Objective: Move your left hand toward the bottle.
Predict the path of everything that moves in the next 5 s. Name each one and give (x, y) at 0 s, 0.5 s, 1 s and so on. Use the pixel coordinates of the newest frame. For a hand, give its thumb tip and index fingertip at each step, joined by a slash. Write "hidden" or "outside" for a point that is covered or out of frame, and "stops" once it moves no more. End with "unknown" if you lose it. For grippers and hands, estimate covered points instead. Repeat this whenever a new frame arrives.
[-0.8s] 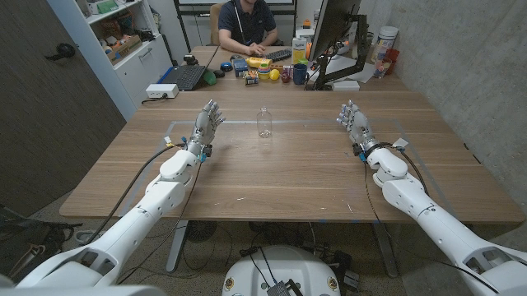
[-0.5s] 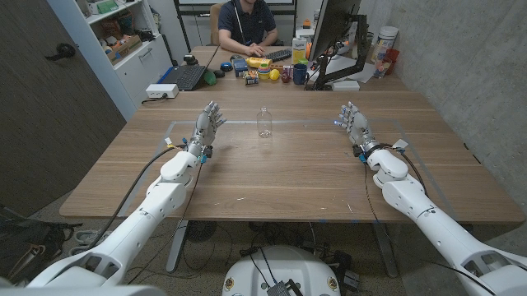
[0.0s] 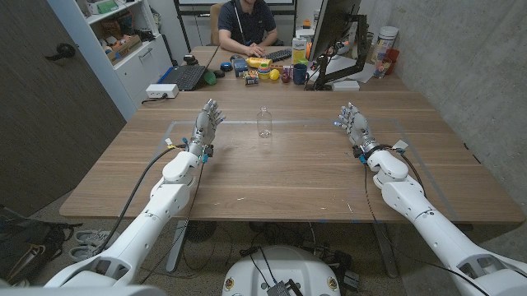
left hand: (225, 117)/(216, 103) (220, 105)/(207, 90) (211, 79)/(205, 65) (225, 55)/(217, 41) (244, 55)/(232, 35) (261, 57)/(247, 31) (268, 74)/(259, 48) (273, 91)/(267, 65) (275, 103)/(273, 80) (274, 110)/(275, 91) (272, 113)/(275, 100)
right hand: (334, 123)/(343, 107) (334, 124)/(343, 108) (335, 127)/(343, 111) (337, 129)/(345, 113) stops

